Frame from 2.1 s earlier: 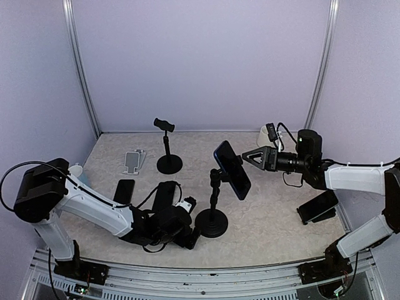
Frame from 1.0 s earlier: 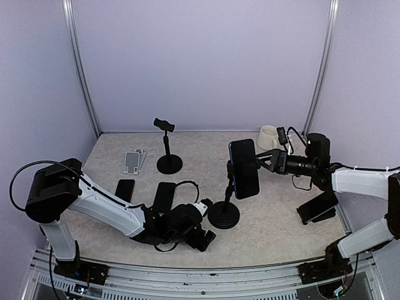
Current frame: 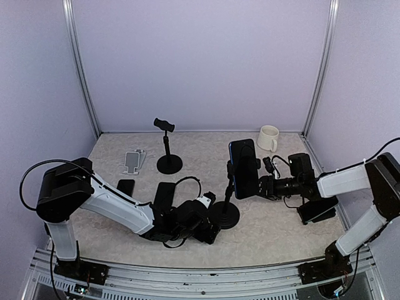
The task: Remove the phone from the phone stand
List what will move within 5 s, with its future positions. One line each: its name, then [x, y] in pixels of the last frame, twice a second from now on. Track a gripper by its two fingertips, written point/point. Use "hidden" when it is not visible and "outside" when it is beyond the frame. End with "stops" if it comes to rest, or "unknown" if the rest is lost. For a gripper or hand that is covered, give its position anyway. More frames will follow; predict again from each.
blue-edged phone: [244, 169] [244, 169] [244, 169] [241, 170] [236, 172] [235, 172] [235, 172] [238, 171] [241, 167] [242, 167] [234, 169]
black pole stand with round base: [229, 195] [229, 195] [229, 195] [225, 196] [222, 198] [221, 198] [221, 198] [225, 196] [229, 193] [230, 193] [224, 194]
robot's left gripper: [198, 217]/[220, 228] [198, 217]/[220, 227] [195, 212]/[217, 221] [193, 220]/[215, 233] [191, 215]/[212, 226] [186, 207]/[205, 216] [182, 220]/[197, 233] [193, 214]/[207, 226] [195, 205]/[210, 215] [193, 200]/[209, 210] [178, 210]/[195, 222]
robot's right gripper: [247, 189]/[253, 192] [239, 204]/[245, 207] [235, 209]/[239, 210] [233, 213]/[237, 214] [228, 218]/[232, 219] [230, 218]/[234, 219] [229, 204]/[233, 205] [228, 205]/[233, 206] [233, 202]/[238, 203] [237, 207]/[241, 208] [232, 219]/[235, 219]

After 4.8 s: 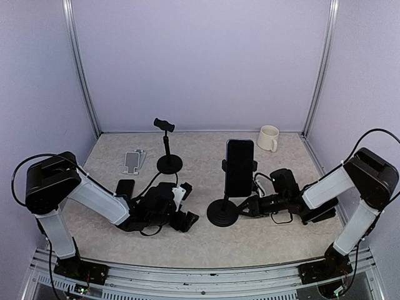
blue-edged phone: [239, 168] [226, 170] [219, 170] [219, 170] [219, 168] [219, 166] [218, 176] [217, 173] stops
black pole stand with round base: [228, 194] [218, 194] [214, 194] stops
robot's left gripper: [181, 207]/[198, 218] [175, 211]/[193, 223] [190, 195]/[207, 207] [210, 194]/[223, 207] [215, 196]/[221, 204] [219, 201]/[220, 205] [220, 198]/[223, 209] [211, 182]/[221, 201] [187, 189]/[200, 207] [126, 156]/[147, 158] [140, 170]/[164, 174]
robot's right gripper: [234, 212]/[238, 212] [223, 224]/[227, 224] [220, 223]/[225, 223] [233, 205]/[238, 205] [244, 199]/[250, 198] [245, 200]/[251, 198] [246, 186]/[249, 185] [247, 176]/[250, 174] [245, 179]/[248, 177] [234, 181]/[237, 178] [229, 178]/[233, 177]

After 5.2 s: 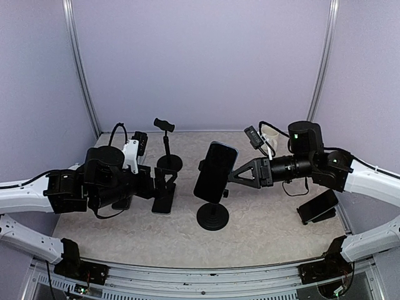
blue-edged phone: [216, 172] [216, 172] [216, 171] [216, 171] [215, 171] [212, 171] [212, 172] [224, 177] [213, 169] [170, 149] [153, 154]
black pole stand with round base: [214, 195] [214, 195] [214, 195] [214, 195] [214, 195] [212, 195] [211, 196] [210, 196] [211, 188] [215, 170] [211, 150]
robot's left gripper: [151, 170]/[176, 174] [178, 179]/[205, 189] [193, 178]/[222, 190] [198, 176]/[228, 190] [201, 175]/[225, 186] [200, 175]/[222, 183] [204, 179]/[222, 189] [221, 186]/[235, 202] [219, 187]/[231, 204] [169, 159]/[183, 166] [151, 163]/[167, 166]
robot's right gripper: [229, 178]/[233, 177] [228, 178]/[230, 177] [228, 176]/[230, 176] [228, 176]/[230, 175] [227, 176]/[229, 175] [225, 174]/[228, 173] [225, 176]/[227, 175] [224, 171]/[226, 171] [219, 164]/[222, 164] [223, 143]/[227, 144] [214, 124]/[218, 125]

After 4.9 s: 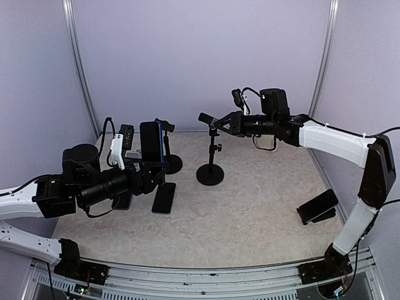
blue-edged phone: [152, 153] [155, 159] [160, 165] [177, 171] [201, 179] [211, 189] [210, 195] stops
black pole stand with round base: [211, 151] [211, 145] stops
robot's left gripper: [152, 162]/[168, 165] [152, 169]/[168, 172] [156, 175]/[173, 178] [168, 178]/[187, 183] [194, 186]/[214, 191] [195, 198]/[214, 201] [198, 201]/[217, 202] [202, 202]/[221, 201] [201, 202]/[223, 201] [200, 202]/[225, 201] [199, 195]/[225, 195]
robot's right gripper: [216, 125]/[219, 126] [213, 118]/[216, 119] [212, 112]/[221, 114] [219, 100]/[233, 103] [241, 103]/[255, 106] [258, 124]/[271, 125] [263, 138]/[276, 139] [263, 143]/[276, 145] [265, 143]/[277, 145] [268, 144]/[280, 146] [293, 150]/[306, 156]

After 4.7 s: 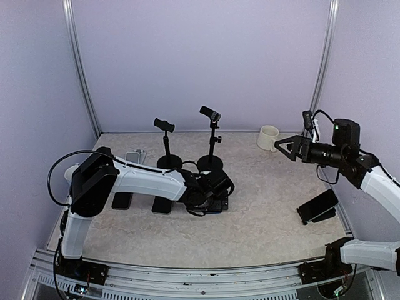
black phone with folding stand: [317, 207] [317, 207] [317, 207] [317, 207] [317, 207] [317, 207] [317, 207] [317, 207] [315, 206] [302, 199] [274, 187]
robot's left gripper: [198, 202]/[223, 202] [200, 193]/[226, 193] [196, 193]/[221, 194] [193, 193]/[219, 192] [192, 193]/[218, 192] [192, 193]/[217, 192] [190, 193]/[216, 193] [188, 192]/[214, 191] [186, 192]/[212, 191] [184, 189]/[209, 188] [181, 188]/[207, 186]
robot's right gripper: [276, 144]/[288, 147] [301, 159]/[316, 166] [321, 174]/[340, 189] [327, 189]/[344, 208] [323, 192]/[339, 213] [318, 194]/[332, 215] [314, 197]/[328, 217] [312, 199]/[326, 218] [308, 198]/[322, 213] [293, 192]/[308, 202] [259, 182]/[274, 185]

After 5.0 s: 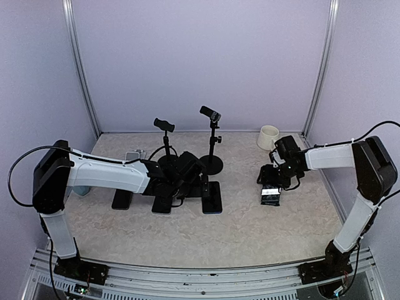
black phone with folding stand: [271, 186] [266, 187] [263, 187] [263, 187] [263, 187] [263, 187] [263, 187] [262, 185] [260, 179] [255, 171] [252, 166]
robot's left gripper: [181, 187]/[206, 186] [179, 187]/[205, 187] [179, 183]/[206, 182] [179, 181]/[205, 181] [176, 181]/[203, 180] [176, 182]/[202, 182] [175, 182]/[201, 182] [173, 183]/[199, 183] [169, 183]/[196, 182] stops
robot's right gripper: [257, 182]/[272, 185] [246, 185]/[262, 186] [246, 176]/[265, 176] [252, 172]/[272, 172] [253, 186]/[274, 187] [255, 202]/[277, 202] [258, 212]/[272, 212] [258, 210]/[268, 210] [251, 201]/[262, 201] [254, 192]/[264, 191] [246, 185]/[255, 184]

